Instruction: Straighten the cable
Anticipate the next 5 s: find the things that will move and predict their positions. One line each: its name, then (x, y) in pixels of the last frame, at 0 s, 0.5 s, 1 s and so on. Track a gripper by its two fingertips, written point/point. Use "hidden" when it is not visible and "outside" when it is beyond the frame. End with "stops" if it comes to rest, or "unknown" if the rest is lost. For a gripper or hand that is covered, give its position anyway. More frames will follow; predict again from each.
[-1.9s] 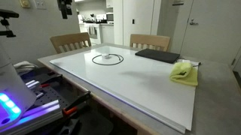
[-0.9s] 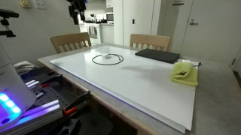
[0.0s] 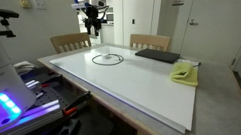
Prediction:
gripper: (97, 36)/(90, 34) (95, 42)/(87, 39) (94, 43)/(86, 41) (99, 44)/(89, 44) (103, 47)/(93, 46) (105, 49)/(95, 49) (107, 52)/(97, 52) (107, 54)/(97, 53) (108, 54)/(99, 53) (108, 55)/(99, 54) (108, 57)/(100, 55)

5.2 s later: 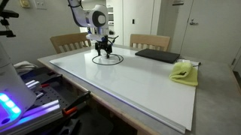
black cable: (108, 59) (108, 59) (108, 59) (109, 59) (109, 60) (110, 60) (110, 60) (112, 61) (113, 61) stops
white charger block: (105, 56) (105, 56) (105, 56) (106, 56) (108, 56) (109, 56) (110, 55) (115, 55) (119, 55) (120, 55) (125, 55)
gripper: (108, 58)/(100, 56) (109, 58)/(100, 56) (110, 58)/(101, 56) (109, 58)/(103, 56) (111, 58)/(106, 57) (111, 58)/(108, 56) (112, 57)/(109, 56) (116, 56)/(114, 55) (121, 57)/(121, 55) (121, 57)/(121, 55) (124, 57)/(127, 55)

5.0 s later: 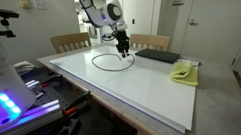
black cable: (113, 62) (113, 64) (113, 64) (112, 65) (112, 65) (111, 65) (110, 66) (110, 66) (111, 67) (112, 68) (114, 69)
white charger block: (125, 55) (130, 58) (134, 60) (137, 60) (140, 62) (141, 63) (141, 64) (143, 66) (145, 68) (148, 71) (152, 75)
gripper: (124, 57)/(127, 55) (129, 61)/(134, 59) (130, 62)/(136, 60) (134, 63)/(141, 62) (138, 64)/(145, 63) (140, 65)/(147, 65) (139, 67)/(146, 67) (139, 68)/(147, 68) (142, 70)/(150, 72) (144, 72)/(152, 74) (149, 76)/(157, 78)

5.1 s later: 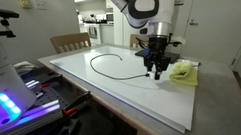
white charger block: (153, 75) (151, 82) stops
gripper: (149, 76)/(157, 79) (146, 84)/(153, 87) (146, 84)/(153, 87) (144, 78)/(155, 83) (140, 67)/(152, 70) (127, 61)/(141, 62) (112, 58)/(126, 59) (106, 57)/(119, 57) (108, 57)/(121, 57) (113, 56)/(125, 54) (114, 58)/(124, 56)

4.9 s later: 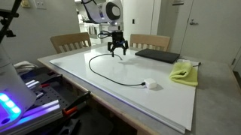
gripper: (114, 57)/(124, 55) (114, 59)/(123, 57) (115, 60)/(124, 57) (117, 61)/(126, 59) (121, 59)/(126, 58) (124, 58)/(125, 58) (120, 56)/(121, 56) (119, 55)/(119, 55) (119, 55)/(119, 55) (119, 53)/(119, 53) (113, 50)/(113, 49)

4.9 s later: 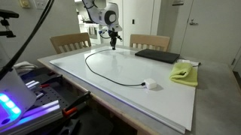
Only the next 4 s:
black cable: (108, 70) (108, 70) (107, 69) (106, 69) (106, 69) (104, 69) (102, 69) stops
gripper: (114, 50)/(114, 49) (114, 50)/(114, 49) (110, 47)/(110, 47) (102, 44)/(102, 44) (100, 44)/(100, 44) (90, 43)/(89, 42) (84, 44)/(83, 43) stops

